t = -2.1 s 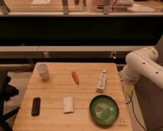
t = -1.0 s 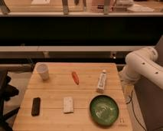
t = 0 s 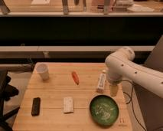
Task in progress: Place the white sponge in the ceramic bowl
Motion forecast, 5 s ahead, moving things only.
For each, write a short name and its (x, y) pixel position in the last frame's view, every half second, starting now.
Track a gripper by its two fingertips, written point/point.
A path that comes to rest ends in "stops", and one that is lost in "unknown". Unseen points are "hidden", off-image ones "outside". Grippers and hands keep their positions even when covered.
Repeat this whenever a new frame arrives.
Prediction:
robot's right gripper: (111, 95)/(106, 77) (106, 95)/(101, 77) (101, 96)/(95, 78) (98, 97)/(92, 80) (94, 98)/(87, 81) (91, 100)/(83, 84) (90, 103)/(80, 88) (88, 105)/(76, 91) (85, 108)/(73, 95) (83, 110)/(70, 97) (81, 111)/(67, 99)

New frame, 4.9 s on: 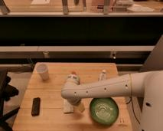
robot's right gripper: (81, 111)/(68, 99) (80, 111)/(66, 100) (79, 112)/(66, 101) (79, 112)/(66, 101) (79, 112)/(65, 102) (79, 113)/(65, 102) (78, 113)/(64, 103) (78, 113)/(64, 103) (76, 113)/(65, 104) (73, 111)/(68, 107) (71, 108)/(70, 107)

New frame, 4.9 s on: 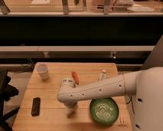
white sponge: (71, 107) (72, 104) (75, 102) (79, 100) (86, 99) (91, 99) (93, 99) (95, 99) (96, 99) (98, 99) (99, 99)
robot's right gripper: (71, 108)/(70, 107) (73, 106)/(72, 105) (76, 103)/(75, 102) (81, 102)/(80, 101) (86, 101)/(85, 101) (92, 102)/(91, 101) (94, 102)/(93, 101) (96, 102)/(95, 101) (97, 102)/(96, 101) (99, 102)/(98, 101) (101, 103)/(98, 100)

